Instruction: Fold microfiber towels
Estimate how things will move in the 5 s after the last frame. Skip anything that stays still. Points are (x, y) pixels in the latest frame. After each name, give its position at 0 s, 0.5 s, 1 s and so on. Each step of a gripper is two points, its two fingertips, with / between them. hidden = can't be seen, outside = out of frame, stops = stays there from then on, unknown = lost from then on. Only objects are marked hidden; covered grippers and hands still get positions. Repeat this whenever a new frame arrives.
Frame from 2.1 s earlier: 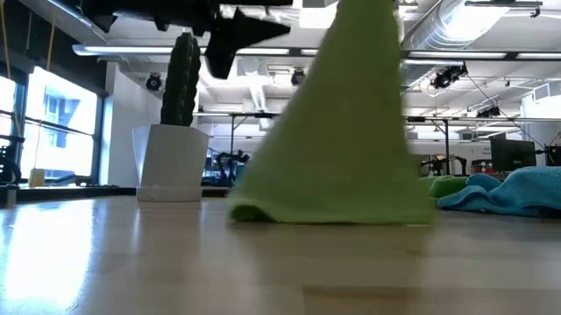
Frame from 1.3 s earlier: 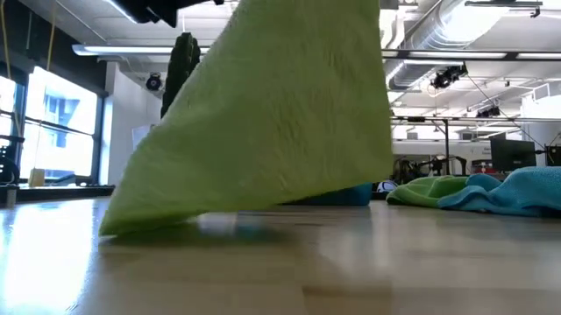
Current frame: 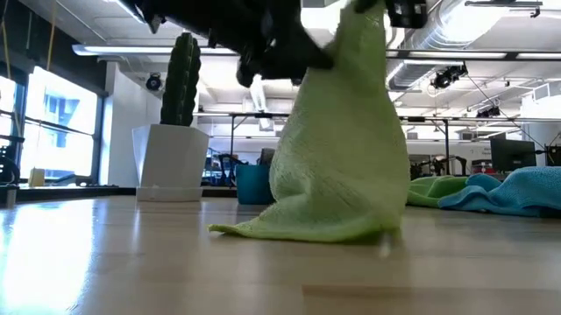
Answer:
light green microfiber towel: (338, 152) (365, 169) (357, 176) (350, 181) (325, 188) (273, 198) (263, 199) (263, 199) (263, 199) (263, 199) (267, 197)
robot's left gripper: (320, 71)/(331, 63) (322, 74)/(331, 65) (332, 118)/(336, 109) (312, 203)/(316, 203) (269, 218)/(267, 220) (190, 195)/(174, 201) (257, 115)/(256, 104) (290, 135)/(302, 117) (314, 181)/(328, 173) (313, 194)/(325, 192) (299, 213)/(304, 214)
robot's right gripper: (360, 17)/(360, 17) (391, 81)/(391, 81) (366, 105)/(366, 105) (360, 117)/(360, 117) (370, 114)/(374, 117) (386, 104)/(374, 107) (413, 184)/(397, 180) (395, 209)/(381, 203) (370, 195)/(361, 193) stops

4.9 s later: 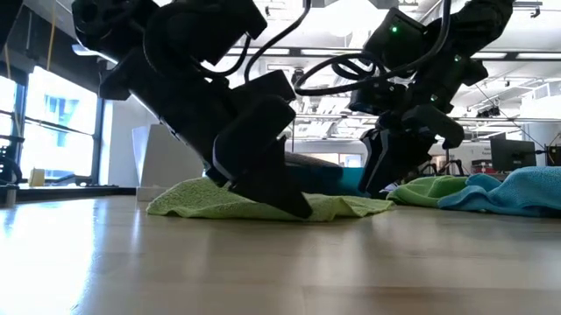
light green microfiber towel: (263, 199) (282, 186) (273, 189) (272, 191) (272, 192) (272, 192) (272, 193) (272, 195) (272, 195) (279, 200) (280, 200)
robot's left gripper: (299, 211)/(308, 213) (302, 157)/(302, 157) (244, 158)/(244, 158) (249, 163)/(249, 163) (248, 163)/(248, 163) (249, 163)/(250, 162) (234, 167)/(238, 160) (246, 140)/(250, 137) (260, 153)/(260, 151) (248, 215)/(242, 219) (246, 218)/(244, 220)
robot's right gripper: (368, 194)/(362, 193) (386, 205)/(377, 202) (418, 213)/(401, 211) (435, 215)/(413, 210) (437, 219)/(418, 214) (428, 217)/(426, 217) (434, 218)/(430, 217) (442, 221)/(427, 217) (426, 215)/(410, 210) stops

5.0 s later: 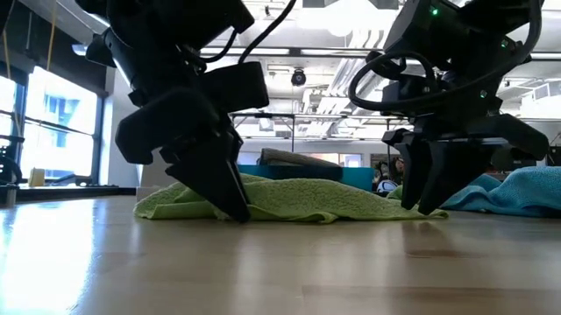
light green microfiber towel: (280, 200) (280, 200) (280, 199) (273, 189) (284, 139) (314, 107) (315, 90) (313, 93) (310, 97) (310, 115) (313, 151)
robot's left gripper: (246, 218)/(244, 220) (243, 220)/(243, 220) (254, 216)/(254, 216) (259, 150)/(259, 150) (276, 42)/(276, 42) outside outside outside (266, 19)/(266, 19) (252, 3)/(252, 3) outside
robot's right gripper: (421, 214)/(407, 210) (435, 236)/(416, 229) (415, 235)/(411, 233) (406, 194)/(406, 194) (383, 95)/(383, 95) (379, 34)/(379, 34) (389, 17)/(389, 17) (390, 24)/(390, 24) (368, 31)/(368, 31) (441, 49)/(441, 49) (465, 101)/(465, 101)

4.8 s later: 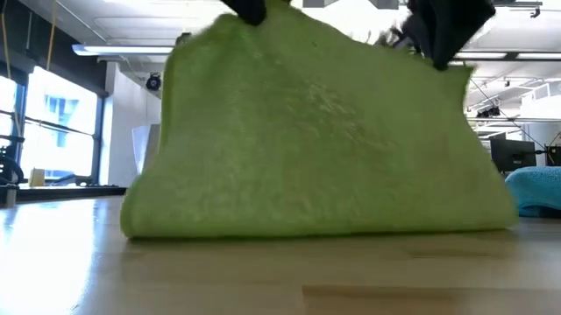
light green microfiber towel: (311, 138) (316, 171) (312, 194) (310, 204) (308, 204) (313, 215) (316, 218) (316, 218) (333, 218) (350, 217) (358, 217)
robot's left gripper: (258, 18)/(258, 18) (285, 75)/(285, 75) (269, 132)/(269, 132) (262, 150)/(262, 150) (250, 159)/(250, 159) (235, 168)/(236, 172) (201, 144)/(198, 153) (236, 178)/(233, 183) (189, 224)/(178, 231) (224, 222)/(219, 227) (227, 222)/(221, 227)
robot's right gripper: (438, 72)/(438, 72) (464, 133)/(464, 133) (426, 169)/(426, 169) (406, 189)/(406, 189) (396, 188)/(396, 188) (397, 188)/(388, 184) (404, 178)/(398, 179) (402, 180)/(401, 182) (431, 191)/(439, 196) (457, 198)/(474, 205) (457, 211)/(487, 219)

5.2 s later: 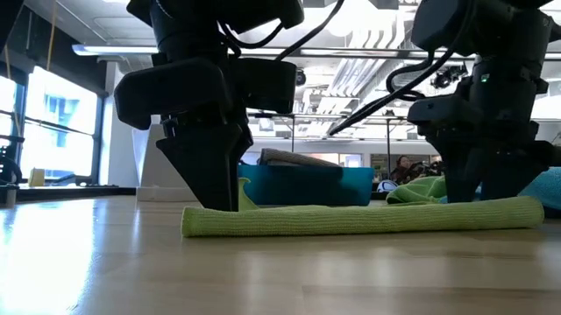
light green microfiber towel: (359, 217) (366, 216) (404, 212) (458, 201) (456, 190) (425, 189) (400, 193) (393, 207) stops
robot's left gripper: (229, 222)/(223, 226) (238, 220)/(235, 224) (250, 192)/(248, 193) (219, 124)/(217, 119) (220, 20)/(220, 4) outside outside outside (213, 14)/outside (273, 38)/(276, 19) (314, 119)/(324, 104)
robot's right gripper: (453, 222)/(482, 229) (441, 222)/(456, 226) (477, 224)/(477, 224) (528, 180)/(528, 180) (457, 160)/(457, 160) (397, 176)/(398, 176) (358, 171)/(369, 173) (358, 88)/(370, 94) (414, 68)/(423, 68) (395, 110)/(405, 123) (379, 128)/(387, 142)

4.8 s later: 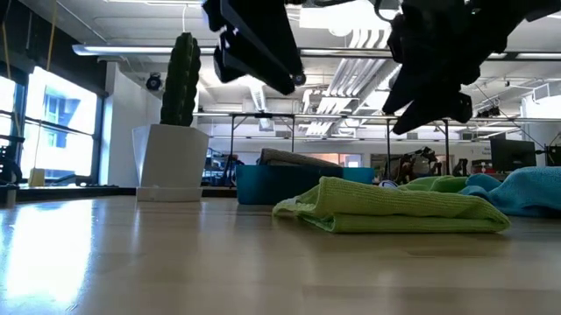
light green microfiber towel: (393, 207) (393, 207) (393, 212) (391, 213) (385, 208) (377, 201) (337, 177) (303, 159) (299, 143) (301, 147) (301, 153)
robot's left gripper: (290, 87)/(296, 70) (334, 157)/(348, 148) (321, 216)/(336, 215) (318, 214)/(330, 217) (316, 212)/(328, 215) (290, 202)/(306, 200) (243, 120)/(260, 111) (221, 45)/(232, 36) (205, 19)/(212, 12) (202, 23)/(209, 17) (201, 28)/(209, 24)
robot's right gripper: (384, 115)/(393, 134) (375, 162)/(379, 170) (359, 174)/(358, 182) (360, 209)/(354, 217) (367, 213)/(360, 219) (362, 215)/(361, 216) (331, 162)/(331, 162) (303, 140)/(303, 140) (298, 127)/(298, 127) (302, 139)/(302, 139) (295, 143)/(293, 137)

